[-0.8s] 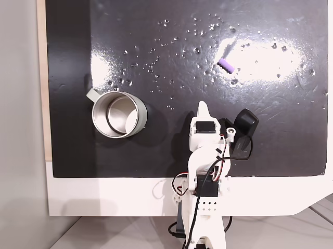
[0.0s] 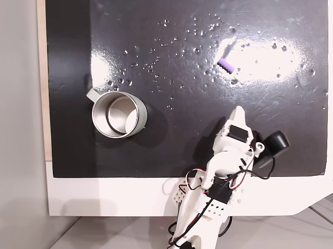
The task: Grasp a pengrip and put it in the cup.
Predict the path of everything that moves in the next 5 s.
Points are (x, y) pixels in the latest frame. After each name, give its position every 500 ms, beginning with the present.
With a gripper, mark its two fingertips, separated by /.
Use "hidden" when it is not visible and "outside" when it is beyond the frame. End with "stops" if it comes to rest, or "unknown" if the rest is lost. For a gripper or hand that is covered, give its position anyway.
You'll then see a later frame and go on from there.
gripper: (239, 109)/(240, 109) (273, 99)/(273, 99) (286, 70)/(289, 72) (263, 56)/(268, 62) (244, 55)/(254, 67) (228, 60)/(241, 72) (222, 68)/(236, 79) (215, 79)/(216, 79) (184, 83)/(184, 83) (134, 114)/(135, 114) (106, 113)/(120, 106)

